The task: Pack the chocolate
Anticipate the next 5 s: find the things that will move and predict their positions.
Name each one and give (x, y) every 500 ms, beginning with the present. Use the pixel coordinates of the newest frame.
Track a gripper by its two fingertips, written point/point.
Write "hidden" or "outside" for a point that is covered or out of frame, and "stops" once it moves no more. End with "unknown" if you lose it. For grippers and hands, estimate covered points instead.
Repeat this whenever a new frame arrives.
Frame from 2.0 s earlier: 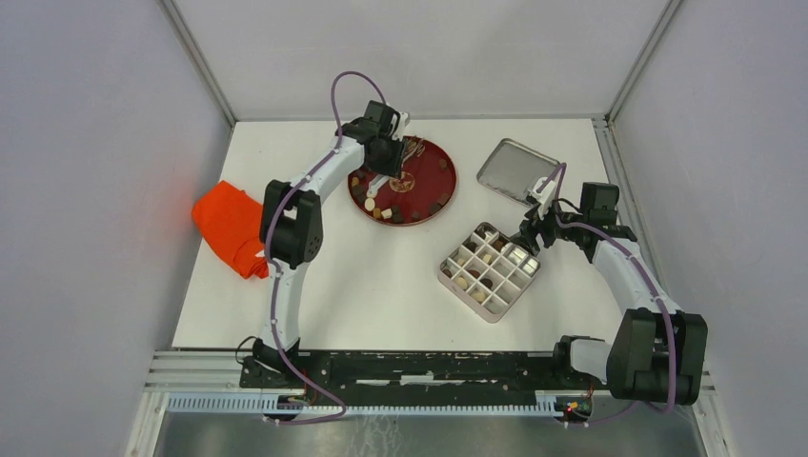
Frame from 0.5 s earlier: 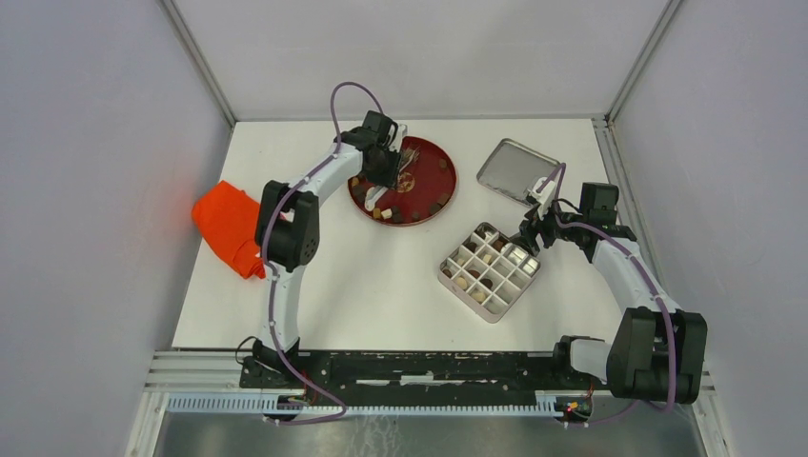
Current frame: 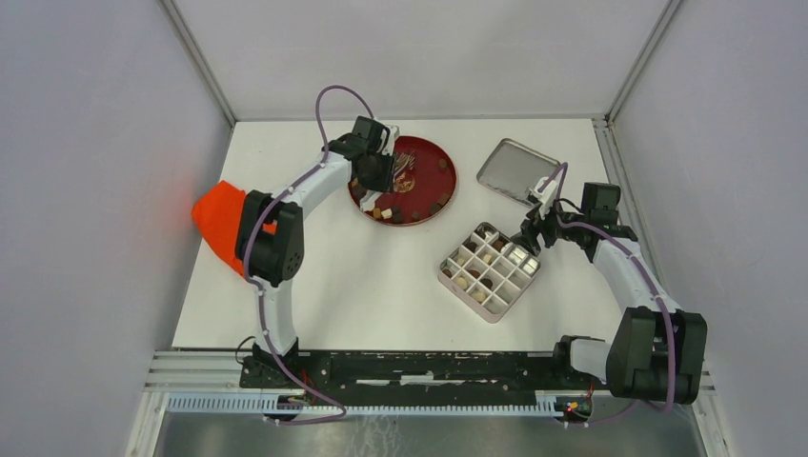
metal tongs with white handle: (386, 181) (384, 184) (384, 188) (389, 196) (389, 203) (388, 206) (388, 209) (388, 210) (390, 212) (400, 220) (430, 251)
compartmented chocolate tin: (489, 271) (489, 271) (489, 271) (489, 271) (489, 271) (489, 271) (489, 271) (495, 260) (497, 251) (481, 252) (475, 256)
robot's left gripper: (384, 190)/(392, 192) (379, 195)/(388, 196) (381, 201)/(389, 201) (388, 210)/(394, 211) (388, 218)/(394, 219) (386, 220)/(393, 221) (386, 223)/(392, 224) (385, 226)/(392, 226) (386, 225)/(393, 226) (397, 235)/(403, 236) (427, 266)/(433, 269)
robot's right gripper: (511, 237)/(526, 215) (513, 238)/(527, 216) (514, 237)/(528, 215) (515, 237)/(530, 215) (508, 241)/(519, 220) (515, 243)/(523, 226) (514, 247)/(519, 237) (519, 233)/(519, 233) (522, 218)/(522, 218) (507, 226)/(507, 226) (495, 237)/(507, 227)

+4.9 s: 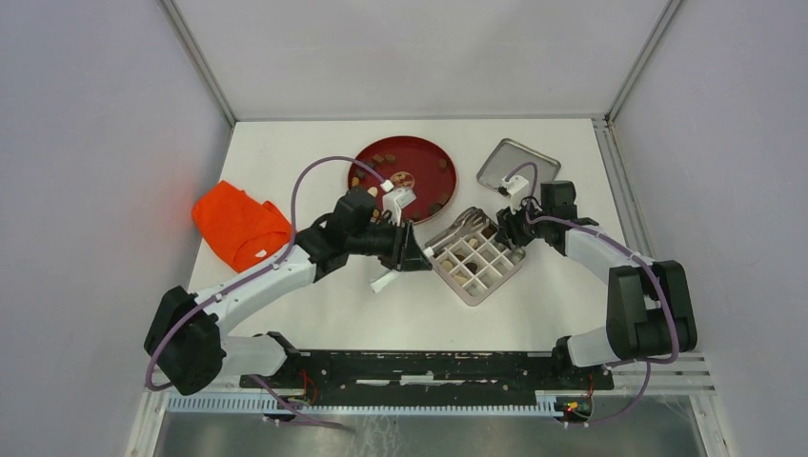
metal tongs with white handle: (429, 249) (439, 265) (445, 269) (447, 269) (448, 268) (449, 263) (445, 253) (399, 207) (371, 182) (369, 174) (373, 167)
robot's left gripper: (425, 263)/(431, 265) (433, 279)/(440, 282) (440, 282)/(447, 285) (441, 281)/(448, 284) (442, 280)/(449, 283) (441, 279)/(449, 283) (442, 265)/(450, 268) (387, 206)/(396, 208) (364, 188)/(372, 189) (367, 186)/(375, 186) (373, 173)/(381, 173)
robot's right gripper: (495, 237)/(505, 228) (523, 219)/(537, 210) (521, 222)/(534, 212) (520, 223)/(533, 213) (520, 225)/(532, 215) (519, 226)/(531, 216) (519, 227)/(532, 216) stops

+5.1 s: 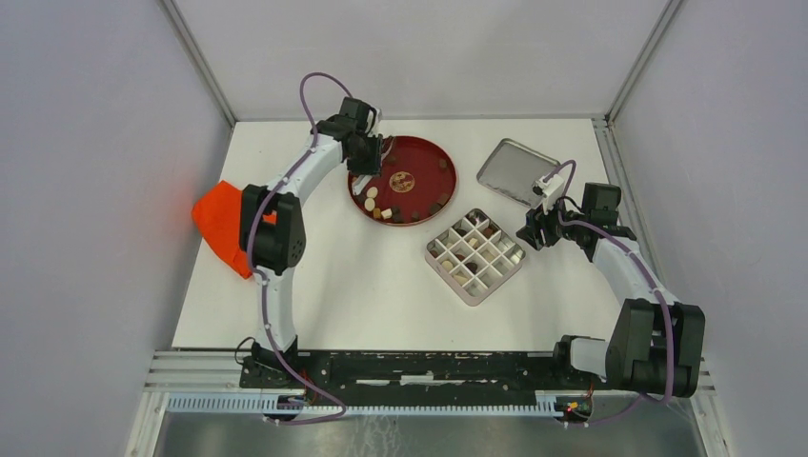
metal tongs with white handle: (374, 165) (370, 167) (367, 178) (368, 186) (371, 185) (374, 186) (375, 188) stops
robot's left gripper: (372, 176)/(380, 176) (366, 176)/(375, 177) (368, 184)/(376, 183) (365, 200)/(373, 200) (365, 200)/(374, 200) (370, 200)/(379, 199) (374, 201)/(385, 200) (372, 205)/(383, 204) stops

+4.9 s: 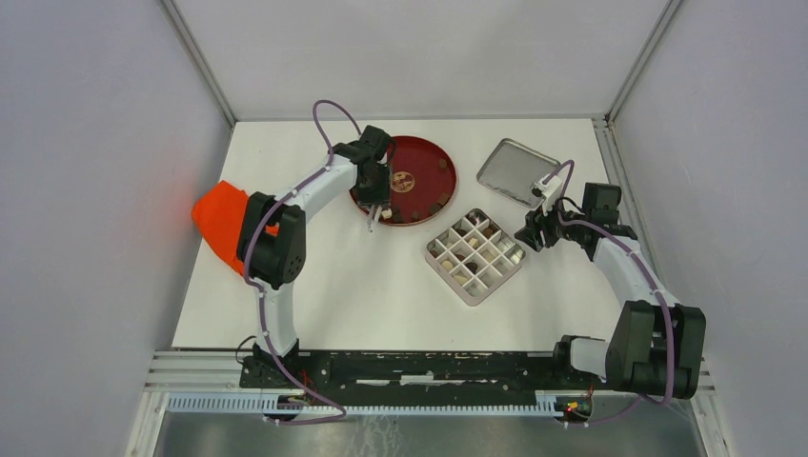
metal tongs with white handle: (380, 188) (379, 196) (380, 198) (380, 203) (381, 202) (382, 201) (385, 200) (390, 196) (400, 199) (417, 218) (432, 236)
brown chocolate piece: (391, 159) (390, 162) (394, 175) (398, 178) (403, 173) (405, 171) (409, 169) (418, 162) (431, 162) (456, 179) (474, 201)
robot's left gripper: (376, 208)/(386, 208) (374, 214)/(384, 214) (377, 209)/(387, 209) (377, 213)/(387, 214) (378, 213)/(388, 214) (379, 212)/(389, 213) (381, 212)/(390, 213) (387, 208)/(396, 209) (396, 212)/(405, 213) (414, 229)/(423, 231) (432, 253)/(440, 256)
robot's right gripper: (515, 234)/(526, 221) (515, 234)/(526, 221) (514, 234)/(525, 221) (502, 241)/(516, 221) (503, 238)/(513, 225) (510, 234)/(518, 224) (515, 249)/(522, 240) (519, 245)/(519, 245) (518, 234)/(518, 234) (516, 225)/(516, 225) (516, 218)/(516, 218)

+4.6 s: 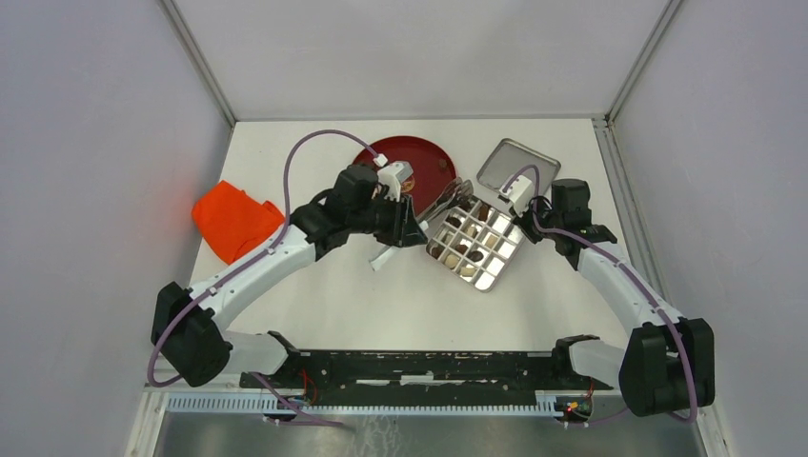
metal tongs with white handle: (422, 225) (436, 240) (447, 248) (453, 246) (455, 247) (456, 247) (456, 247) (456, 246) (454, 240) (442, 229) (397, 208)
brown chocolate piece: (463, 187) (478, 206) (489, 218) (493, 218) (494, 219) (494, 220) (494, 221) (493, 221) (492, 223) (492, 229) (490, 233)
robot's left gripper: (418, 237)/(426, 239) (436, 256)/(444, 259) (442, 263)/(450, 266) (448, 258)/(457, 261) (451, 257)/(459, 260) (451, 257)/(459, 260) (450, 257)/(459, 261) (450, 258)/(459, 261) (449, 251)/(459, 255) (440, 242)/(449, 246) (389, 218)/(399, 218)
robot's right gripper: (516, 220)/(516, 220) (516, 218)/(516, 218) (516, 221)/(516, 221) (515, 223)/(515, 223) (515, 223)/(515, 223) (515, 225)/(515, 225) (515, 225)/(515, 225) (514, 225)/(514, 225) (514, 226)/(514, 226) (516, 231)/(516, 231) (510, 241)/(513, 238)

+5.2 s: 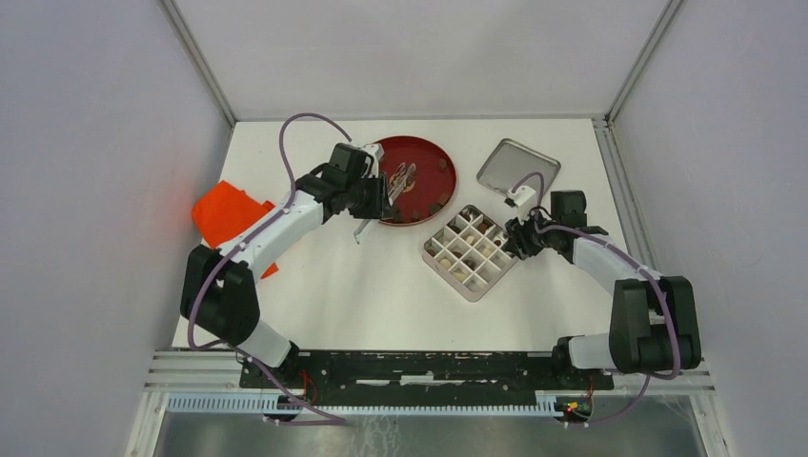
metal tongs with white handle: (385, 202) (401, 193) (418, 183) (424, 187) (428, 187) (424, 183) (420, 179) (418, 179) (415, 181) (409, 175) (394, 190)
robot's left gripper: (382, 215)/(392, 215) (396, 199)/(405, 199) (412, 195)/(422, 196) (417, 198)/(427, 199) (421, 199)/(431, 200) (420, 195)/(430, 197) (413, 192)/(424, 193) (411, 193)/(422, 194) (411, 194)/(421, 194) (405, 185)/(414, 185) (390, 201)/(400, 202)
robot's right gripper: (506, 246)/(515, 238) (519, 232)/(534, 220) (519, 233)/(533, 221) (519, 233)/(533, 221) (518, 233)/(532, 221) (518, 233)/(532, 221) (518, 233)/(531, 220) (518, 232)/(532, 220) (519, 232)/(533, 220) (518, 232)/(532, 219) (512, 240)/(528, 222)

